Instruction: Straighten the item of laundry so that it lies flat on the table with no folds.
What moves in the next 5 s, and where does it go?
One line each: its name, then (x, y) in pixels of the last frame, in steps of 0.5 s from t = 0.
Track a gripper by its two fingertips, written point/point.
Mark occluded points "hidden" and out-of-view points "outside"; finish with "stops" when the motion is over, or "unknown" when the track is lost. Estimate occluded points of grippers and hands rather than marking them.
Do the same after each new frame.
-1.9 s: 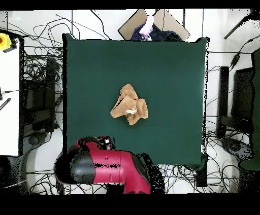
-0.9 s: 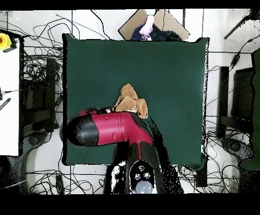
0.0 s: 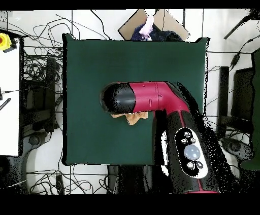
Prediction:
gripper: (118, 92)/(126, 89) (118, 91)/(127, 88) (113, 90)/(122, 87) (114, 89)/(122, 85) (123, 85)/(131, 81) (126, 84)/(133, 80) (127, 83)/(135, 78) (126, 90)/(133, 85) (127, 90)/(133, 85) (127, 93)/(132, 88) (127, 95)/(132, 90)

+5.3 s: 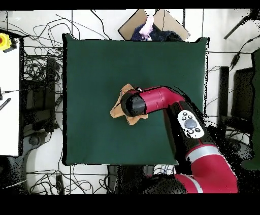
tan towel: (130, 106) (130, 106) (130, 106) (129, 107) (128, 107) (127, 107) (126, 108) (126, 107) (125, 107) stops
gripper: (130, 96)/(135, 92) (130, 96)/(135, 91) (129, 97)/(135, 93) (127, 99)/(133, 96) (127, 99)/(133, 96) (123, 100)/(129, 97) (120, 100)/(126, 97) (122, 99)/(125, 97) (122, 97)/(122, 97) stops

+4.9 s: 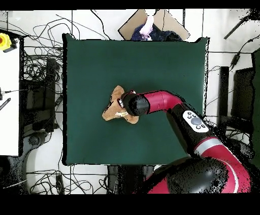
tan towel: (124, 106) (127, 103) (129, 97) (130, 93) (131, 91) (132, 93) (135, 95) (138, 97) (142, 97) (148, 99) (154, 100)
gripper: (122, 97)/(122, 97) (126, 93)/(126, 93) (134, 87)/(134, 87) (134, 85)/(134, 85) (135, 88)/(135, 88) (138, 93)/(138, 93) (142, 98)/(142, 98) (146, 100)/(146, 100) (150, 101)/(150, 101) (158, 99)/(158, 99) (164, 102)/(164, 102)

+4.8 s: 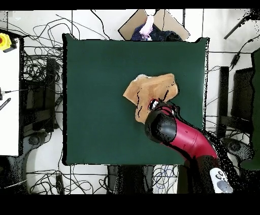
tan towel: (152, 100) (156, 101) (155, 103) (150, 104) (143, 106) (133, 110) (127, 115) (127, 116) (125, 113) (123, 106) (121, 97)
gripper: (161, 101)/(161, 101) (167, 104)/(167, 104) (164, 109)/(164, 109) (156, 112)/(156, 112) (143, 114)/(143, 114) (128, 113)/(128, 113) (123, 120)/(123, 120) (128, 119)/(128, 119) (126, 116)/(126, 116) (123, 103)/(123, 103) (121, 92)/(121, 92)

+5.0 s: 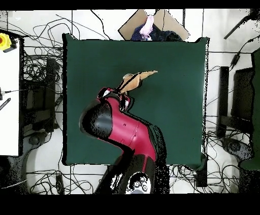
tan towel: (121, 97) (119, 92) (116, 91) (108, 88) (102, 86) (100, 84) (97, 85) (113, 87) (126, 89) (133, 89) (144, 89)
gripper: (121, 92)/(121, 92) (119, 85)/(119, 85) (116, 82)/(116, 82) (104, 81)/(104, 81) (99, 78)/(99, 78) (97, 73)/(97, 73) (94, 75)/(94, 75) (113, 78)/(113, 78) (129, 82)/(129, 82) (136, 79)/(136, 79) (147, 79)/(147, 79)

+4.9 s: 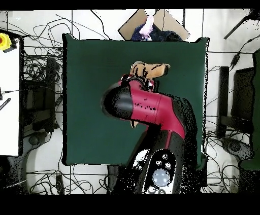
tan towel: (143, 88) (149, 93) (147, 99) (147, 99) (145, 100) (138, 99) (127, 96) (114, 94) (103, 92) (99, 92) (100, 93)
gripper: (142, 77)/(142, 77) (155, 85)/(155, 85) (154, 98)/(154, 98) (152, 102)/(152, 102) (151, 99)/(151, 99) (143, 95)/(143, 95) (130, 90)/(130, 90) (116, 87)/(116, 87) (100, 82)/(100, 82) (93, 86)/(93, 86) (93, 90)/(93, 90)

